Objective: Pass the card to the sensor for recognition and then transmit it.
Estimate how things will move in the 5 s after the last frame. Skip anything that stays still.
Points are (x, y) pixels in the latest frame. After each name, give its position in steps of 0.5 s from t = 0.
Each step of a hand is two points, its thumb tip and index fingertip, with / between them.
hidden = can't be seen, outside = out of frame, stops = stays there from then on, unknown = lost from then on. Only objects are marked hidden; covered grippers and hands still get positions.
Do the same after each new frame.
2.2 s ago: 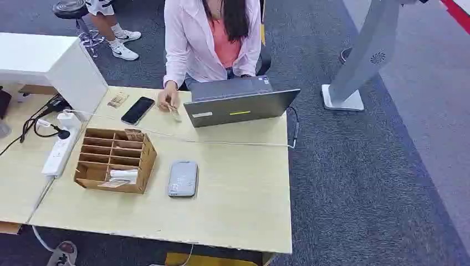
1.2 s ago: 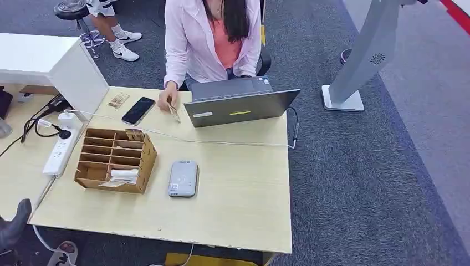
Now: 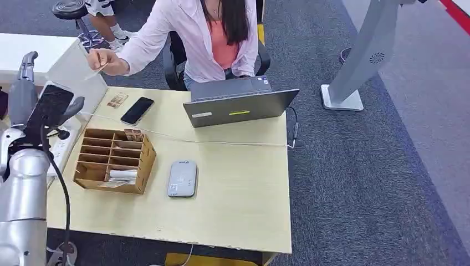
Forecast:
beige patterned card: (95, 73) (91, 77) (89, 75) (81, 74) (75, 73) (73, 72) (121, 87) (160, 98) (169, 105) (184, 126) (196, 148)
robot hand: (81, 98)/(35, 53) (76, 91)/(63, 45) (68, 83)/(63, 39) (67, 80)/(65, 49) (69, 77)/(67, 58) (69, 74)/(67, 61) (118, 88)/(118, 78) (157, 100)/(158, 91) (165, 106)/(167, 98) (181, 127)/(183, 120) (193, 149)/(196, 141)
human hand: (102, 66)/(95, 68) (96, 72)/(85, 71) (90, 72)/(81, 70) (82, 74)/(75, 71) (121, 73)/(117, 73) (193, 71)/(190, 76) outside outside outside outside outside

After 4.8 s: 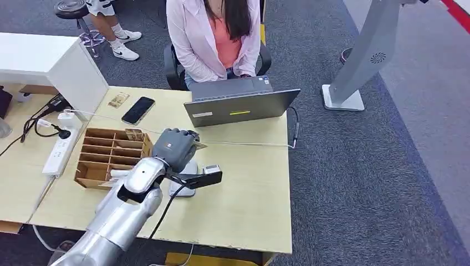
beige patterned card: (197, 146) (194, 153) (194, 154) (189, 161) (183, 168) (182, 169) (181, 168) (173, 139) (119, 84) (107, 78) (100, 72)
robot hand: (194, 146)/(197, 139) (191, 153)/(194, 146) (191, 154)/(194, 147) (187, 160)/(190, 153) (182, 167)/(186, 160) (181, 168)/(186, 160) (180, 167)/(185, 159) (171, 141)/(175, 133) (114, 88)/(112, 80) (102, 82)/(99, 75) (94, 87)/(85, 58)
human hand: outside outside outside outside outside outside outside outside (216, 66)/(215, 74) (118, 75)/(120, 83) (102, 67)/(99, 78)

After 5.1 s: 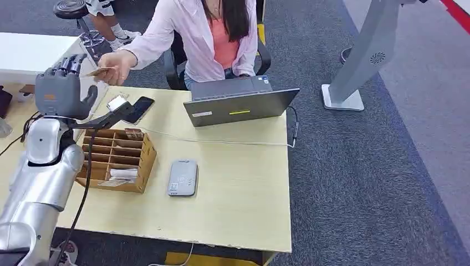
beige patterned card: (99, 71) (137, 89) (175, 107) stops
robot hand: (93, 87)/(83, 55) (107, 109)/(96, 70) (121, 130)/(109, 85) (139, 156)/(134, 112) (142, 176)/(140, 132) (140, 184)/(138, 141) (139, 197)/(138, 155) (139, 208)/(138, 165) (132, 207)/(129, 164) (120, 202)/(113, 160) (109, 199)/(98, 157)
human hand: (101, 66)/(98, 77) (153, 68)/(149, 76) (205, 69)/(200, 76) (216, 77)/(214, 81) stops

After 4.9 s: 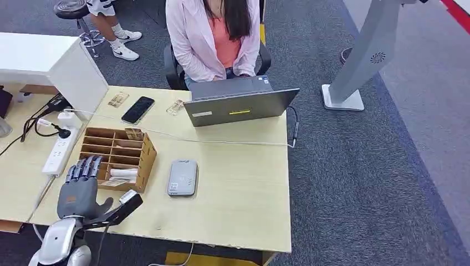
beige patterned card: (113, 184) (113, 184) (113, 184) (113, 184) (113, 182) (113, 179) (114, 176) (114, 174) (111, 167) (85, 112) (57, 61)
robot hand: (110, 199)/(100, 157) (105, 199)/(93, 157) (109, 195)/(96, 153) (112, 191)/(100, 149) (114, 187)/(103, 149) (112, 182)/(106, 157) (111, 177)/(108, 165) (109, 175)/(108, 166) (105, 164)/(102, 157) (76, 110)/(74, 102) (46, 60)/(45, 50)
human hand: (219, 79)/(217, 82) (219, 79)/(217, 82) (219, 79)/(217, 82) (219, 79)/(217, 82) (219, 79)/(217, 82) (219, 79)/(217, 82) (219, 79)/(217, 82) (219, 79)/(217, 82) (221, 78)/(219, 82) (170, 59)/(168, 70) (81, 52)/(88, 74)

